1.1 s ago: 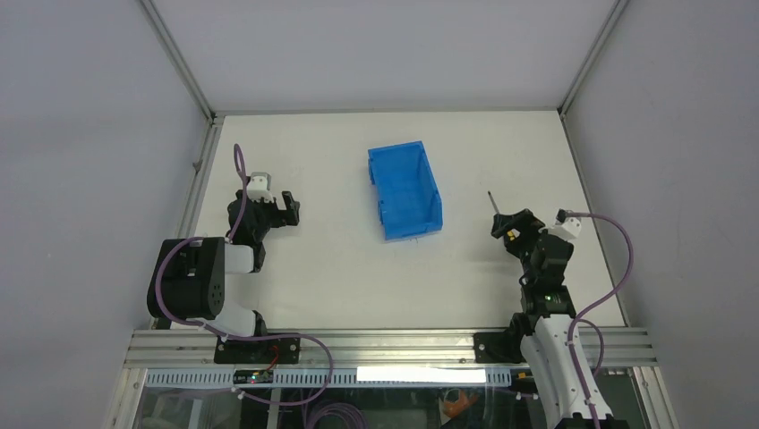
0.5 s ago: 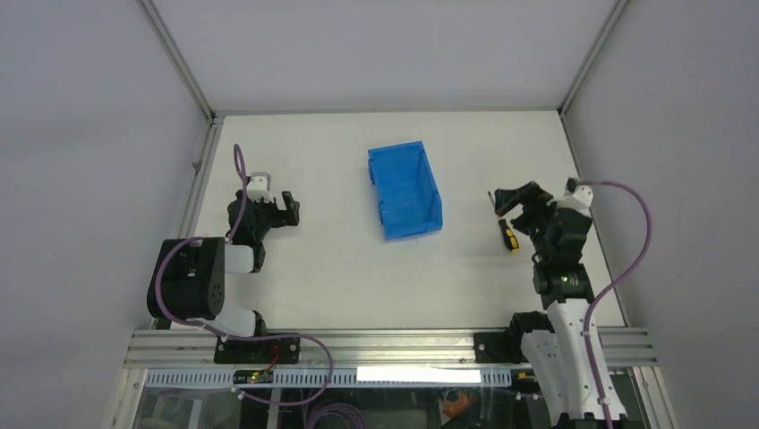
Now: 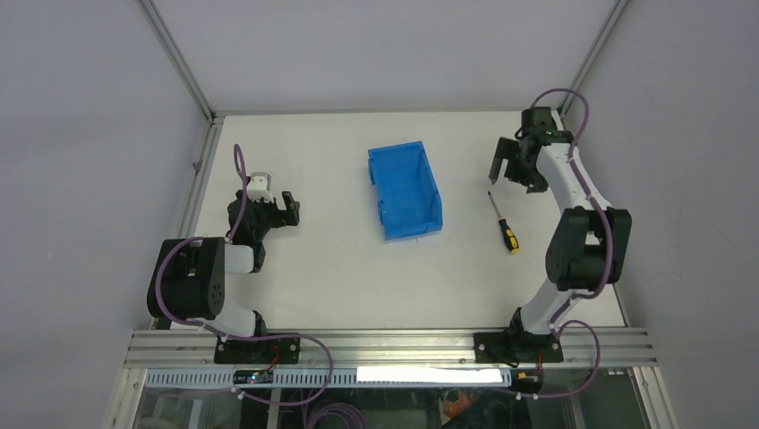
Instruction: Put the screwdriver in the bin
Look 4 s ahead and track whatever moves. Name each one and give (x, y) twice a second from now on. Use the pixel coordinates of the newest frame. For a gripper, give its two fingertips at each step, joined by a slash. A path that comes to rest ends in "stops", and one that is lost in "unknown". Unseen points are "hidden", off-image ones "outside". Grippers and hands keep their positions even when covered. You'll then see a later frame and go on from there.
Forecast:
black and yellow screwdriver: (503, 223) (503, 221) (510, 192) (490, 162) (399, 162) (404, 196) stops
robot's right gripper: (496, 182)/(528, 190) (501, 229)/(512, 230) (512, 199)/(515, 199) (486, 169)/(490, 171) (399, 168)/(403, 168) (407, 206)/(411, 205) (402, 204)/(413, 201) (408, 160)/(444, 153) (459, 213)/(494, 213)

